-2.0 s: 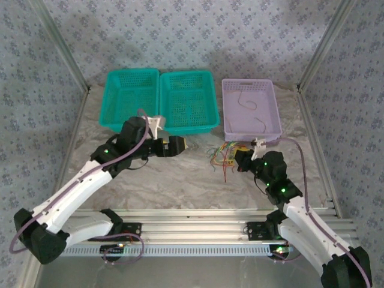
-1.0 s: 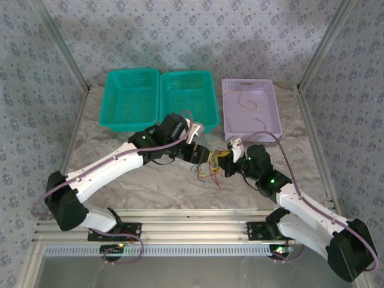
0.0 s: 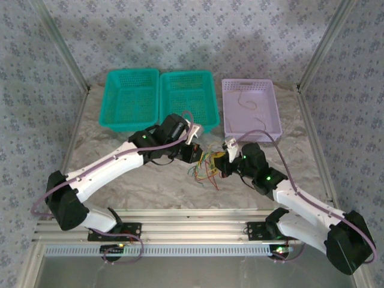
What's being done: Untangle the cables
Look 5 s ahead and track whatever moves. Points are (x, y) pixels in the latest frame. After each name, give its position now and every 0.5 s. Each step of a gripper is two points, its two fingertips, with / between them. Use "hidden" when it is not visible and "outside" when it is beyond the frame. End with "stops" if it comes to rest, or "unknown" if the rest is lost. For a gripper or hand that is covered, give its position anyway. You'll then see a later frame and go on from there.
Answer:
tangled multicoloured cable bundle: (205, 165) (205, 165) (205, 165) (203, 164) (201, 161) (208, 159) (217, 159) (219, 159) stops
red cable: (211, 172) (211, 172) (211, 171) (209, 169) (205, 165) (203, 161) (187, 136) (183, 110) (190, 102) (194, 102) (198, 101)
green cable: (203, 163) (203, 163) (203, 162) (202, 161) (200, 158) (207, 156) (216, 156) (218, 156) stops
red cable: (208, 169) (208, 169) (208, 168) (206, 167) (204, 164) (213, 163) (222, 164) stops
robot's left gripper: (202, 156)/(202, 156) (199, 156)/(206, 158) (200, 157)/(205, 159) (202, 158)/(202, 158) (195, 152)/(195, 152) (183, 143)/(183, 143) (162, 122)/(162, 122) (163, 90)/(163, 90) (177, 80)/(177, 80) (186, 93)/(190, 94) (185, 97)/(201, 101)
robot's right gripper: (213, 158)/(213, 158) (213, 157)/(214, 157) (213, 157)/(213, 157) (213, 156)/(214, 156) (209, 153)/(209, 153) (218, 155)/(218, 155) (228, 152)/(228, 152) stops

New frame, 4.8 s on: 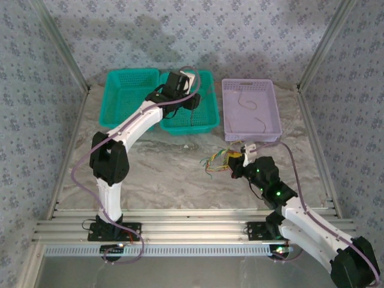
tangled multicoloured cable bundle: (220, 160) (222, 158) (225, 154) (224, 149) (220, 150) (218, 151) (215, 152) (215, 154) (222, 157) (215, 158) (212, 158)
green cable: (218, 157) (220, 155) (224, 151) (224, 146) (220, 147) (218, 148) (216, 150) (217, 153) (227, 159) (216, 157) (212, 157)
red cable: (223, 164) (225, 162) (228, 157) (228, 153) (224, 155) (222, 156) (220, 157) (220, 159) (226, 162) (220, 162) (218, 163)
robot's left gripper: (185, 96)/(196, 98) (181, 90)/(199, 91) (185, 122)/(201, 122) (199, 155)/(210, 159) (198, 156)/(208, 160) (199, 154)/(206, 157) (202, 155)/(203, 156) (197, 156)/(197, 156) (179, 144)/(179, 144) (182, 156)/(192, 159) (189, 165)/(198, 168)
robot's right gripper: (228, 155)/(229, 155) (230, 154)/(230, 154) (236, 151)/(236, 151) (236, 144)/(236, 144) (230, 146)/(230, 146) (227, 149)/(227, 149) (226, 148)/(226, 148) (225, 148)/(225, 148) (234, 152)/(234, 152) (227, 152)/(227, 152) (223, 153)/(223, 153)

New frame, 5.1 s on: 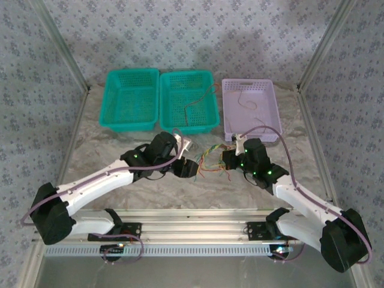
tangled multicoloured cable bundle: (211, 158) (209, 158) (206, 158) (203, 159) (199, 160) (196, 160) (196, 160) (196, 160) (200, 160) (188, 157) (187, 157)
green cable: (212, 157) (210, 158) (208, 158) (206, 160) (207, 165) (205, 164) (205, 164) (204, 163) (208, 163) (194, 160) (193, 161)
red cable: (217, 163) (215, 163) (212, 163) (209, 163) (202, 167) (200, 166) (200, 166) (197, 166) (203, 166) (188, 163) (187, 163)
robot's left gripper: (189, 165)/(198, 169) (195, 167)/(195, 167) (190, 159)/(190, 159) (186, 158)/(186, 158) (183, 160)/(183, 160) (179, 163)/(179, 163) (180, 163)/(180, 163) (180, 163)/(180, 163) (180, 157)/(180, 157) (169, 155)/(169, 155) (174, 159)/(174, 159)
robot's right gripper: (223, 153)/(223, 153) (220, 155)/(220, 155) (217, 152)/(224, 151) (216, 151)/(226, 151) (212, 157)/(223, 155) (211, 156)/(217, 155) (209, 150)/(213, 149) (210, 150)/(210, 150) (223, 144)/(223, 144) (232, 144)/(232, 144) (201, 151)/(206, 149)

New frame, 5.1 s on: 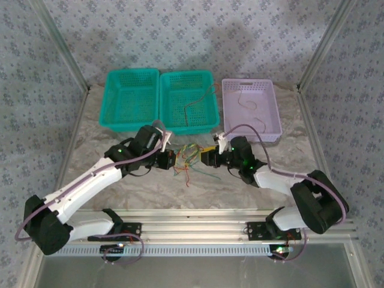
tangled multicoloured cable bundle: (188, 158) (188, 158) (189, 157) (192, 156) (203, 155) (214, 155) (223, 155) (225, 158) (218, 158) (214, 160) (212, 161)
green cable: (194, 162) (194, 162) (194, 162) (192, 160) (184, 154) (175, 147) (159, 138) (129, 124) (125, 112) (130, 107) (137, 102)
red cable: (187, 164) (188, 164) (189, 163) (192, 162) (205, 159) (218, 157) (229, 156) (231, 159) (225, 159) (221, 160) (219, 161)
robot's left gripper: (175, 160)/(175, 160) (175, 160)/(175, 160) (175, 160)/(175, 160) (174, 157)/(174, 157) (166, 150)/(166, 150) (155, 147)/(155, 147) (122, 130)/(122, 130) (110, 115)/(110, 115) (108, 102)/(108, 102) (110, 102)/(110, 102) (122, 109)/(122, 109)
robot's right gripper: (199, 153)/(204, 151) (199, 151)/(202, 149) (201, 149)/(203, 148) (207, 146)/(207, 146) (230, 142)/(230, 142) (239, 146)/(239, 146) (250, 154)/(250, 154) (248, 156)/(248, 156) (239, 155)/(239, 155) (235, 156)/(235, 156) (234, 156)/(234, 156)

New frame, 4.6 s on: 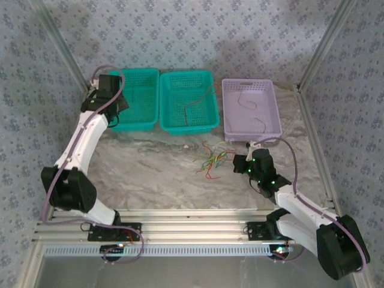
tangled multicoloured cable bundle: (214, 160) (212, 161) (208, 162) (205, 163) (205, 163) (204, 163) (202, 162) (200, 161) (199, 160) (197, 158) (193, 157)
green cable: (132, 106) (139, 101) (142, 101) (140, 108) (141, 114) stops
red cable: (220, 160) (218, 161) (214, 162) (211, 162) (211, 163) (210, 163) (208, 162) (206, 162) (205, 161) (201, 159) (200, 155)
robot's left gripper: (114, 104)/(114, 104) (125, 113)/(125, 113) (119, 111)/(132, 105) (114, 99)/(133, 90) (117, 100)/(136, 91) (119, 117)/(138, 106) (161, 137)/(179, 131) (186, 160)/(203, 162) (194, 168)/(200, 169) (193, 158)/(193, 159) (181, 151)/(182, 152)
robot's right gripper: (235, 156)/(235, 156) (234, 157)/(234, 157) (230, 158)/(231, 158) (227, 157)/(227, 157) (227, 158)/(227, 158) (226, 158)/(226, 158) (222, 157)/(222, 157) (219, 155)/(219, 155) (218, 155)/(218, 155) (216, 150)/(216, 150) (212, 146)/(212, 146)

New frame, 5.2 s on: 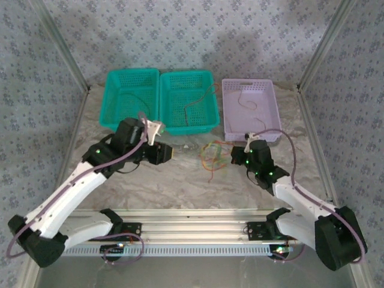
tangled multicoloured cable bundle: (213, 156) (212, 157) (209, 160) (208, 160) (208, 160) (205, 159) (202, 158) (190, 156) (176, 156) (171, 155) (169, 154)
red cable: (218, 155) (217, 155) (214, 155) (213, 155) (212, 155) (212, 155) (211, 155) (216, 150) (229, 149) (214, 123) (196, 98)
robot's left gripper: (166, 150)/(173, 152) (168, 161)/(181, 164) (181, 172)/(194, 174) (187, 171)/(197, 172) (189, 169)/(195, 169) (191, 169)/(193, 169) (189, 167)/(189, 167) (175, 161)/(175, 161) (160, 160)/(160, 160) (158, 161)/(158, 161) (155, 159)/(155, 159)
robot's right gripper: (232, 148)/(232, 148) (232, 149)/(232, 149) (228, 149)/(228, 149) (227, 148)/(227, 148) (227, 148)/(227, 148) (227, 148)/(227, 148) (229, 148)/(229, 148) (236, 148)/(236, 148) (249, 151)/(249, 151) (242, 128)/(242, 128) (211, 85)/(211, 85)

